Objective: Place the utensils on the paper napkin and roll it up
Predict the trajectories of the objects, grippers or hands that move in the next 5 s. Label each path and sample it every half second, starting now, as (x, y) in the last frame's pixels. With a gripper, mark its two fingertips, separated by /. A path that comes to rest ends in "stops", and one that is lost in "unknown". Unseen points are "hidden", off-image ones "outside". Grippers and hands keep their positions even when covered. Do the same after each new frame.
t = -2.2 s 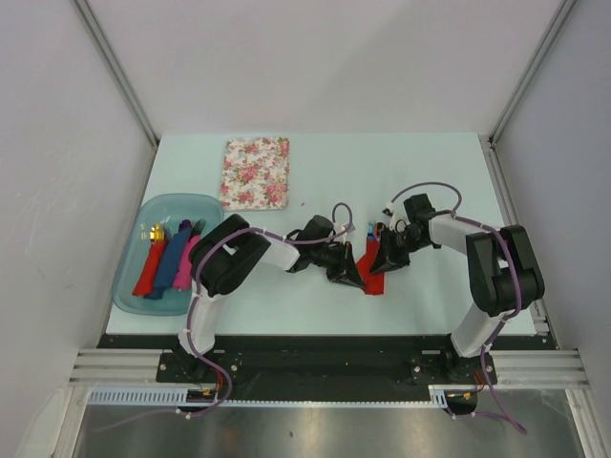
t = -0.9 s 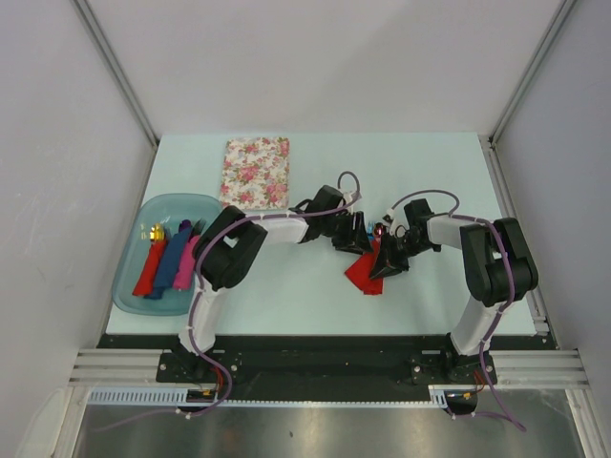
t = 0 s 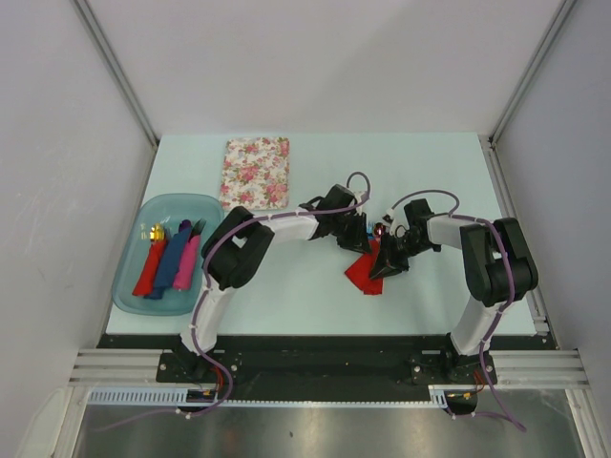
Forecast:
red paper napkin: (368, 270) (368, 270) (372, 266) (372, 250) (355, 253) (335, 260) (319, 267) (317, 270) (315, 271) (312, 261) (315, 233)
shiny metal spoon: (377, 254) (376, 254) (376, 251) (376, 235) (363, 236) (346, 240) (332, 246) (333, 250) (333, 253) (333, 247) (341, 217)
iridescent metal fork: (372, 254) (374, 254) (375, 251) (376, 235) (363, 235) (347, 239) (333, 244) (334, 248) (334, 251) (334, 246) (341, 216)
robot's left gripper: (370, 253)/(370, 253) (370, 252)/(370, 252) (373, 248)/(373, 248) (375, 234)/(375, 234) (357, 208)/(357, 208) (334, 216)/(334, 216) (326, 247)/(326, 247) (327, 253)/(327, 253) (329, 250)/(329, 250) (329, 247)/(329, 247) (288, 178)/(299, 198)
robot's right gripper: (370, 277)/(371, 278) (372, 265)/(379, 269) (392, 237)/(408, 243) (401, 220)/(421, 214) (391, 217)/(403, 201) (355, 229)/(362, 202) (339, 267)/(333, 230) (331, 260)/(327, 237) (328, 255)/(327, 248) (326, 249)/(326, 249) (333, 216)/(333, 216)

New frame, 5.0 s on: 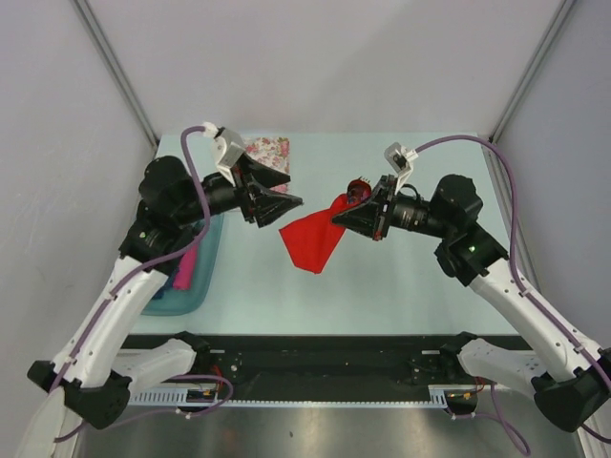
red paper napkin: (314, 235) (315, 226) (316, 225) (317, 222) (318, 220) (319, 222) (321, 224) (320, 226) (316, 218) (318, 221) (321, 226)
shiny metal spoon: (340, 219) (338, 208) (337, 205) (339, 203) (342, 203) (342, 205) (338, 207) (337, 208) (343, 202) (340, 204) (336, 208)
iridescent metal fork: (341, 218) (338, 208) (337, 205) (339, 203) (342, 202) (342, 204) (338, 206) (337, 207) (343, 201) (340, 203) (336, 208)
robot's left gripper: (292, 179)/(302, 198) (302, 201)/(315, 224) (316, 211)/(328, 231) (310, 219)/(319, 233) (286, 207)/(295, 215) (300, 216)/(300, 216) (317, 229)/(317, 229) (317, 236)/(316, 235) (258, 184)/(267, 192) (302, 212)/(316, 232) (320, 232)/(325, 248)
robot's right gripper: (332, 217)/(332, 217) (330, 207)/(330, 207) (329, 204)/(329, 204) (332, 203)/(332, 203) (337, 201)/(337, 201) (336, 203)/(336, 203) (329, 203)/(329, 203) (328, 205)/(328, 205) (336, 200)/(336, 200) (331, 202)/(331, 202) (329, 205)/(329, 205)

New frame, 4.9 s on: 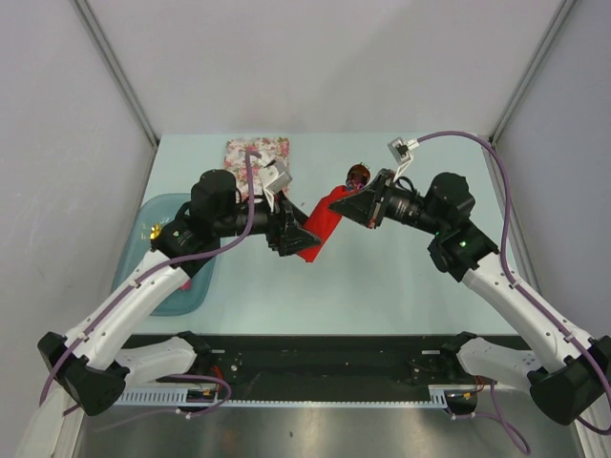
red paper napkin: (321, 224) (321, 231) (316, 236) (278, 227) (200, 217) (191, 245) (191, 252) (200, 260) (201, 264) stops
shiny metal spoon: (337, 207) (334, 212) (331, 216) (284, 208) (202, 200) (194, 231) (196, 240) (204, 249) (204, 253) stops
iridescent metal fork: (337, 206) (333, 212) (330, 216) (282, 213) (202, 204) (194, 233) (196, 242) (204, 250) (204, 254) stops
robot's left gripper: (314, 223)/(322, 240) (326, 243)/(328, 250) (327, 246)/(327, 249) (292, 236)/(292, 236) (205, 224)/(205, 224) (200, 254)/(200, 254) (196, 259)/(196, 259) (207, 269)/(207, 269) (204, 275)/(209, 271) (196, 273)/(206, 268) (190, 271)/(202, 265)
robot's right gripper: (330, 204)/(330, 204) (325, 210)/(325, 210) (323, 213)/(323, 213) (311, 222)/(319, 211) (314, 221)/(326, 211) (317, 221)/(330, 212) (317, 224)/(330, 216) stops

